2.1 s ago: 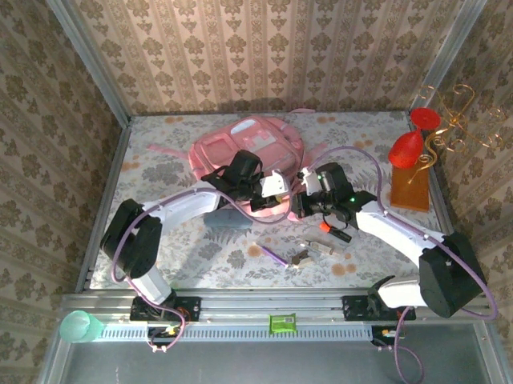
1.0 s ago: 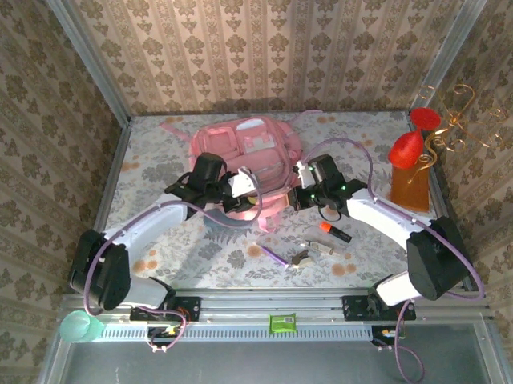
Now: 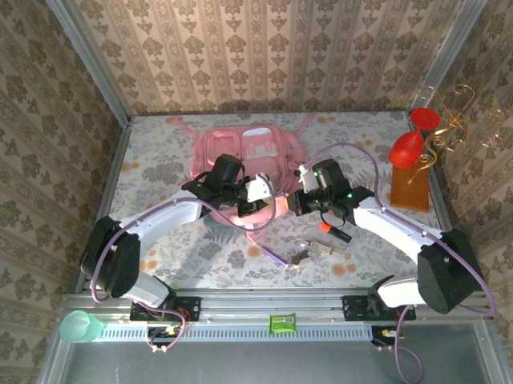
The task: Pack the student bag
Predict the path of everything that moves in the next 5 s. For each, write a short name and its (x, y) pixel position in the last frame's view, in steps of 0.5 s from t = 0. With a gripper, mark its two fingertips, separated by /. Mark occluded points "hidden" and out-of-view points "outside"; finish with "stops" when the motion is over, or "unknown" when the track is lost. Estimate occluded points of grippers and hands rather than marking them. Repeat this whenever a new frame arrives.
robot's left gripper: (269, 200)/(269, 200) (254, 194)/(255, 194) (259, 198)/(259, 199) (260, 199)/(260, 199) (261, 195)/(261, 195) (260, 195)/(260, 195) (261, 196)/(261, 197) (252, 191)/(252, 192) (251, 196)/(251, 196) (257, 201)/(258, 202) (262, 204)/(262, 204)
robot's right gripper: (289, 201)/(290, 201) (278, 196)/(279, 195) (277, 202)/(278, 202) (276, 206)/(277, 205) (290, 194)/(291, 194) (282, 196)/(283, 196) (278, 200)/(279, 199) (317, 181)/(318, 180) (277, 191)/(287, 189) (274, 180)/(282, 183) (274, 188)/(284, 193)

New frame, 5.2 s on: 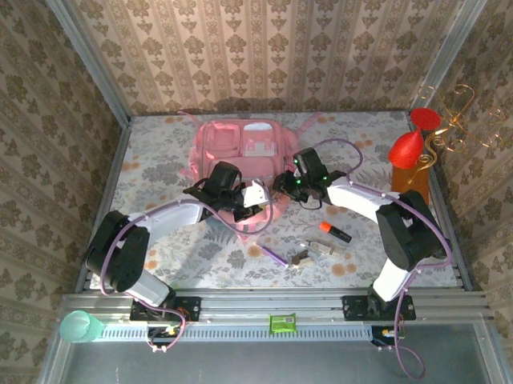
pink backpack: (243, 166) (243, 166) (242, 165) (242, 164) (242, 163) (242, 163) (242, 163) (242, 163) (244, 164) (248, 164) (271, 164)
robot's left gripper: (264, 205)/(264, 205) (262, 199)/(264, 207) (257, 193)/(260, 202) (256, 195)/(256, 195) (253, 193)/(253, 193) stops
robot's right gripper: (274, 188)/(282, 192) (277, 182)/(277, 182) (270, 173)/(271, 173) (270, 176)/(275, 178) (274, 194)/(284, 192) (265, 197)/(274, 194) (267, 197)/(269, 196) (275, 196)/(275, 196) (295, 186)/(296, 186) (301, 174)/(301, 174) (322, 198)/(323, 198)

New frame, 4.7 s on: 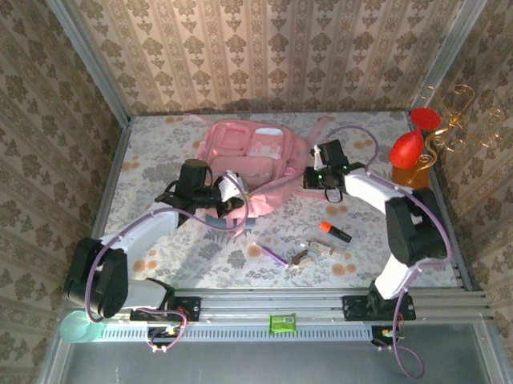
pink backpack: (250, 165) (277, 163) (273, 158) (273, 157) (271, 157) (266, 156) (259, 158) (256, 158) stops
robot's left gripper: (249, 196)/(249, 196) (244, 181)/(244, 182) (209, 161)/(221, 169) (246, 168)/(261, 174) (268, 178)/(283, 184) (264, 182)/(279, 186) (256, 182)/(272, 185) (254, 176)/(270, 179) (253, 180)/(271, 183) (255, 185)/(268, 187) (257, 188)/(266, 190)
robot's right gripper: (307, 180)/(308, 180) (314, 204)/(314, 204) (301, 204)/(312, 204) (311, 173)/(331, 178) (320, 177)/(339, 187) (317, 180)/(319, 182) (303, 182)/(304, 183) (301, 185)/(302, 185) stops

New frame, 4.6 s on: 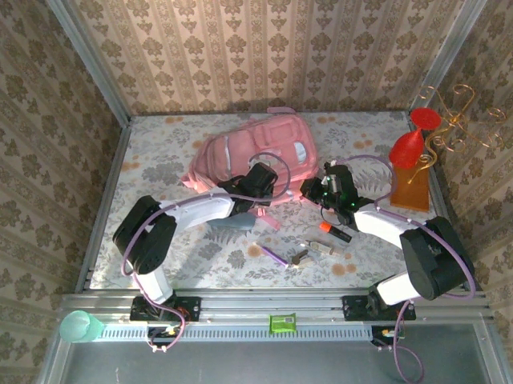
robot's left gripper: (255, 187)/(267, 189) (256, 189)/(266, 191) (255, 193)/(264, 195) (256, 189)/(264, 191) (259, 189)/(260, 189) (257, 183)/(257, 183) (250, 187)/(250, 187) (251, 183)/(251, 183) (255, 184)/(255, 184) (254, 187)/(255, 188) (252, 189)/(255, 190)
robot's right gripper: (302, 186)/(303, 186) (303, 187)/(303, 187) (302, 185)/(303, 186) (302, 186)/(303, 186) (303, 185)/(304, 186) (311, 184)/(312, 184) (318, 183)/(319, 183) (314, 172)/(319, 174) (303, 187)/(321, 194) (292, 185)/(298, 190) (293, 184)/(295, 186)

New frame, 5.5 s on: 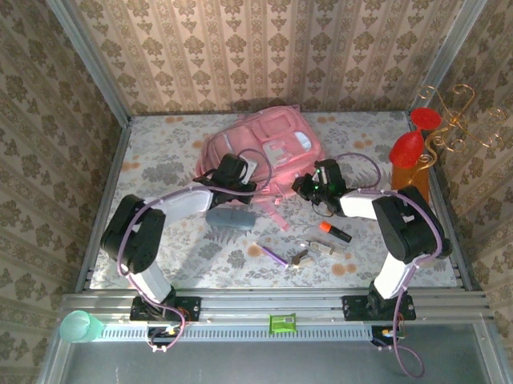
robot's left gripper: (250, 187)/(250, 187) (245, 184)/(246, 184) (247, 185)/(247, 185) (250, 183)/(250, 183) (250, 183)/(250, 183) (249, 185)/(249, 185) (245, 188)/(245, 188) (249, 188)/(249, 188) (256, 190)/(256, 190) (266, 187)/(266, 187) (267, 184)/(267, 184)
robot's right gripper: (295, 185)/(296, 186) (299, 183)/(300, 184) (300, 182)/(301, 183) (311, 184)/(322, 190) (281, 166)/(296, 174) (281, 172)/(286, 176) (286, 171)/(286, 171) (287, 174)/(288, 174) (287, 177)/(287, 177) (290, 178)/(290, 179) (291, 179)/(292, 179)

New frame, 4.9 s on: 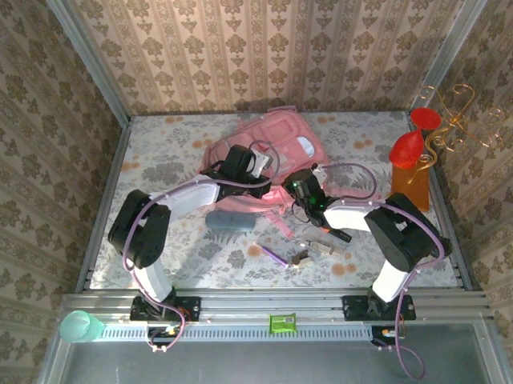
pink backpack: (265, 162) (266, 163) (277, 164) (277, 164) (276, 163) (276, 163) (277, 161) (278, 159) stops
robot's left gripper: (270, 184)/(270, 184) (247, 191)/(247, 191) (239, 187)/(239, 187) (266, 191)/(275, 195) (274, 201)/(282, 203) (275, 200)/(281, 201) (276, 197)/(283, 198) (278, 192)/(278, 192) (262, 183)/(262, 183) (262, 185)/(269, 188) (274, 192)/(281, 193)
robot's right gripper: (290, 178)/(291, 179) (292, 180)/(293, 181) (310, 176)/(310, 176) (306, 177)/(306, 177) stops

